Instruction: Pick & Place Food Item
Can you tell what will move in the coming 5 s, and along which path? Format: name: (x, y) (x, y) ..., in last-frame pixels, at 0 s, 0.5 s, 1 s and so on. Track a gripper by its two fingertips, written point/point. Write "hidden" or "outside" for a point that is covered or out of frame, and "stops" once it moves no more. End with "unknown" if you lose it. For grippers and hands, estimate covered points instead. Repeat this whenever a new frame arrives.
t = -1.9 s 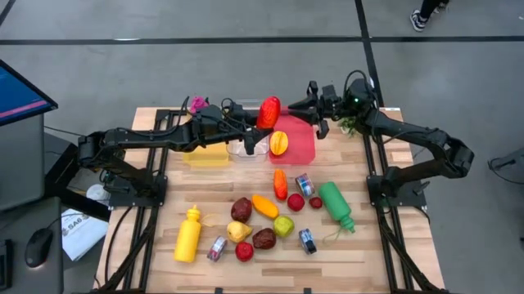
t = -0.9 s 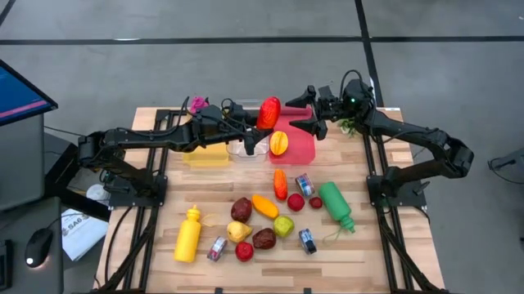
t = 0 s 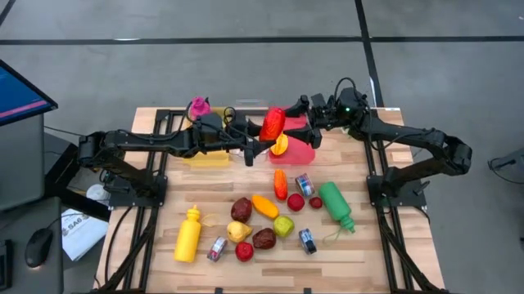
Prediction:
red-orange pepper: (273, 126) (273, 128) (273, 130) (275, 130) (278, 126) (283, 117) (296, 111) (299, 115) stops
robot's left gripper: (273, 131)/(276, 141) (274, 133)/(276, 144) (273, 134)/(276, 145) (272, 132)/(277, 146) (269, 117)/(276, 136) (260, 99)/(271, 115) (256, 93)/(267, 107) stops
robot's right gripper: (283, 133)/(278, 116) (280, 140)/(271, 124) (277, 135)/(272, 125) (278, 137)/(273, 128) (281, 129)/(276, 122) (285, 117)/(283, 111) (294, 111)/(299, 107) (298, 113)/(305, 109) (293, 119)/(301, 115) stops

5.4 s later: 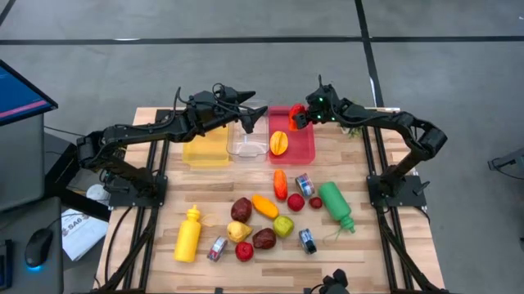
robot's left gripper: (256, 93)/(267, 107) (256, 93)/(267, 107) (256, 95)/(267, 108) (257, 98)/(269, 110) (274, 107)/(284, 116) (275, 106)/(287, 117) (279, 106)/(292, 118) (278, 112)/(291, 123) stops
robot's right gripper: (292, 117)/(300, 113) (289, 119)/(297, 117) (289, 121)/(297, 119) (289, 120)/(296, 118) (289, 122)/(293, 114) (286, 131)/(289, 121) (286, 129)/(290, 118) (287, 128)/(291, 117) (287, 128)/(291, 117) (287, 126)/(292, 115) (287, 129)/(292, 113)

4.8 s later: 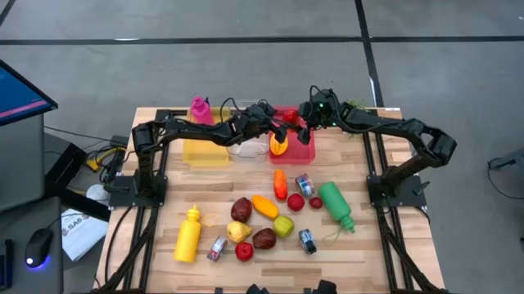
robot's left gripper: (277, 111)/(290, 122) (277, 110)/(290, 121) (277, 107)/(290, 118) (272, 92)/(286, 103) (278, 103)/(290, 117) (277, 134)/(291, 148) (258, 169)/(274, 181) (244, 185)/(259, 197) (229, 194)/(246, 203) (233, 194)/(249, 204) (237, 196)/(253, 206)
robot's right gripper: (287, 127)/(292, 115) (287, 129)/(293, 113) (294, 130)/(300, 112) (306, 125)/(314, 110) (303, 132)/(311, 118) (302, 143)/(307, 127) (302, 150)/(308, 135) (302, 149)/(308, 134) (304, 143)/(309, 130) stops

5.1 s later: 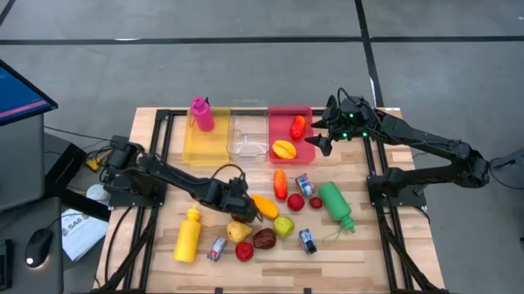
dark red wrinkled fruit: (242, 210) hidden hidden hidden hidden hidden hidden (252, 198) (264, 161) (271, 127) (272, 118)
robot's left gripper: (235, 200)/(251, 210) (235, 209)/(251, 219) (236, 210)/(250, 218) (239, 210)/(252, 219) (238, 210)/(252, 218) (239, 207)/(253, 216) (239, 207)/(253, 216) (244, 201)/(258, 208) (261, 157)/(274, 165) (266, 124)/(279, 133) (272, 120)/(283, 129)
robot's right gripper: (304, 139)/(310, 126) (304, 139)/(310, 127) (304, 139)/(310, 127) (304, 139)/(310, 127) (304, 139)/(310, 126) (304, 139)/(310, 126) (304, 138)/(309, 125) (304, 138)/(309, 125) (303, 137)/(309, 123) (305, 127)/(313, 114) (303, 123)/(312, 112)

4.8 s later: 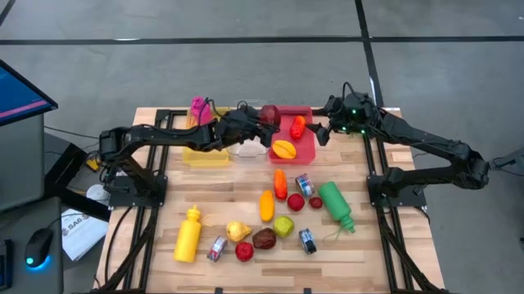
dark red wrinkled fruit: (269, 118) (277, 118) (280, 118) (279, 118) (279, 118) (279, 118) (279, 118) (281, 120) (281, 122) stops
robot's left gripper: (266, 118)/(278, 126) (277, 117)/(287, 129) (277, 119)/(287, 129) (277, 118)/(288, 127) (276, 117)/(287, 126) (275, 116)/(286, 125) (276, 117)/(287, 126) (276, 118)/(287, 127) (278, 119)/(289, 130) (278, 118)/(290, 129) (274, 116)/(286, 129)
robot's right gripper: (305, 124)/(314, 112) (299, 127)/(309, 116) (302, 118)/(312, 107) (301, 116)/(310, 104) (302, 113)/(312, 101) (298, 109)/(308, 98) (294, 103)/(304, 93) (294, 103)/(304, 93) (294, 106)/(304, 96) (294, 109)/(303, 99) (298, 110)/(307, 99)

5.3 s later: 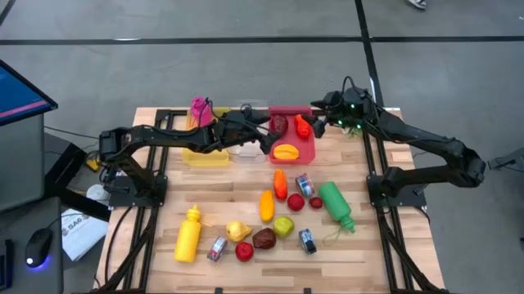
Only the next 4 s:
robot's left gripper: (272, 120)/(283, 134) (275, 130)/(286, 145) (282, 136)/(291, 153) (284, 146)/(292, 162) (285, 157)/(292, 175) (284, 159)/(291, 178) (282, 154)/(288, 175) (279, 151)/(286, 172) (278, 151)/(285, 172)
robot's right gripper: (301, 116)/(309, 104) (307, 145)/(315, 134) (308, 163)/(315, 149) (312, 175)/(316, 159) (310, 176)/(317, 161) (304, 180)/(314, 168) (301, 182)/(313, 173) (295, 185)/(307, 175) (296, 190)/(307, 180)

